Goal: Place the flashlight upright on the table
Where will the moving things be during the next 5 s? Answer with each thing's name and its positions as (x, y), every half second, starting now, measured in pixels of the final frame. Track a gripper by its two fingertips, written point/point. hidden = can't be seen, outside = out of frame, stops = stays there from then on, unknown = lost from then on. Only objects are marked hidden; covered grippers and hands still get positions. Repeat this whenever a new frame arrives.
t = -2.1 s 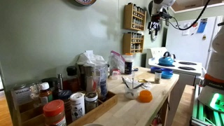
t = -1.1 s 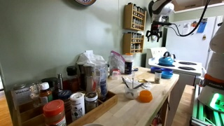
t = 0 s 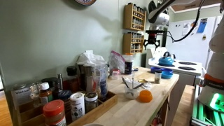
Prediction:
gripper: (156, 51)/(146, 50) (152, 58)/(144, 57) (150, 64)/(144, 64) (144, 63)/(139, 61) (144, 66)/(139, 64) (141, 66)/(137, 63) (140, 68)/(136, 66) (139, 70)/(136, 67) (139, 72)/(136, 69) (139, 71)/(137, 69) (143, 68)/(141, 67)

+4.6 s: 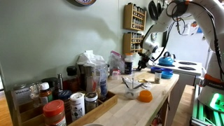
dark flashlight: (136, 70) (139, 69) (142, 68) (144, 64) (145, 62) (145, 63) (144, 62) (144, 61) stops
gripper: (140, 70)/(138, 69) (144, 67)/(142, 66) (148, 63)/(145, 62) (150, 59)/(146, 58) (150, 58)/(146, 57) (149, 57)/(145, 57) (149, 57)/(146, 56) (147, 52)/(143, 52) (148, 52)/(144, 52) (145, 52)/(142, 52) (145, 53)/(141, 53)

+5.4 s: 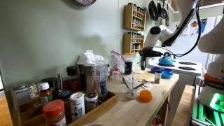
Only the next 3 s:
gripper: (146, 57)/(142, 57) (144, 60)/(141, 60) (144, 58)/(141, 58) (143, 60)/(139, 60) (143, 60)/(139, 60) (145, 59)/(137, 59) (148, 54)/(139, 54)

